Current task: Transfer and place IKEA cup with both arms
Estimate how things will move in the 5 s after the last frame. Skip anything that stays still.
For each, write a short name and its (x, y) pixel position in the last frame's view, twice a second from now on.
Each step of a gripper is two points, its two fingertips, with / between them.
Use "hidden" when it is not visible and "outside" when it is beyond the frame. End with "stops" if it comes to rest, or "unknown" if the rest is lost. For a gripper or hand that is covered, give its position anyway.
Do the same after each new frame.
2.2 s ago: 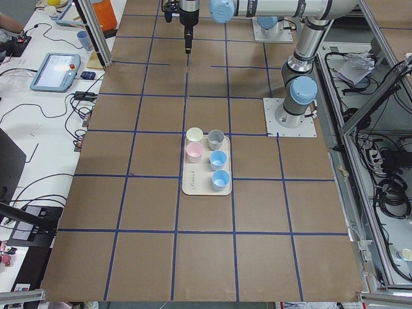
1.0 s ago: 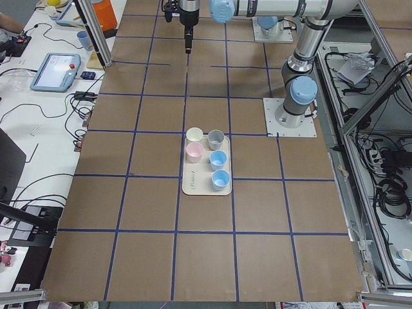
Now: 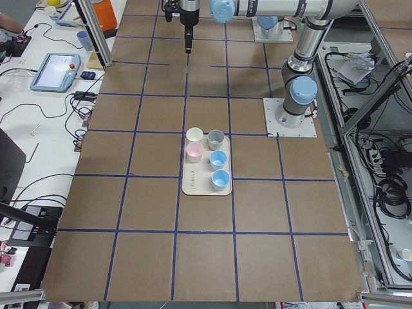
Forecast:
robot's left gripper: (188, 53)/(189, 40) (188, 53)/(189, 40) (188, 53)/(189, 40) (188, 53)/(189, 40) (188, 53)/(188, 40) (186, 48)/(186, 33) (181, 29)/(179, 8) (179, 6)/outside (182, 7)/outside (183, 1)/outside (182, 0)/outside

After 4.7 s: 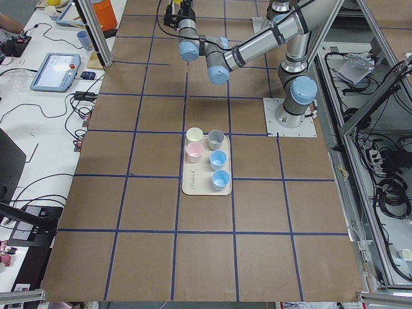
yellow plastic cup: (178, 1) (178, 1) (178, 1) (178, 1) (174, 5) (169, 10) (169, 51) (170, 92) (174, 132) (182, 157) (186, 163)
robot's left gripper: (183, 1)/outside outside outside outside outside (171, 8)/(171, 7) (161, 41)/(161, 40) (169, 88)/(169, 87) (176, 126)/(176, 126) (186, 158)/(187, 157) (193, 166)/(193, 165)

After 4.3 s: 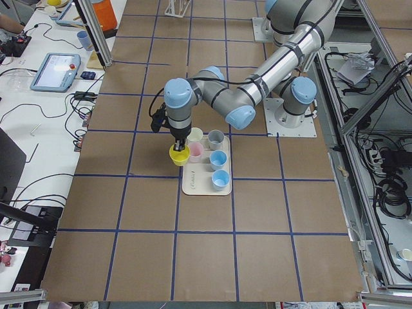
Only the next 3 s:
yellow plastic cup: (180, 155) (184, 161) (189, 166) (194, 172) stops
robot's left gripper: (182, 148)/(183, 147) (191, 164)/(191, 164) (196, 167)/(196, 166) (196, 173)/(198, 160) (189, 153)/(193, 134) (178, 89)/(179, 73) (187, 56)/(188, 43)

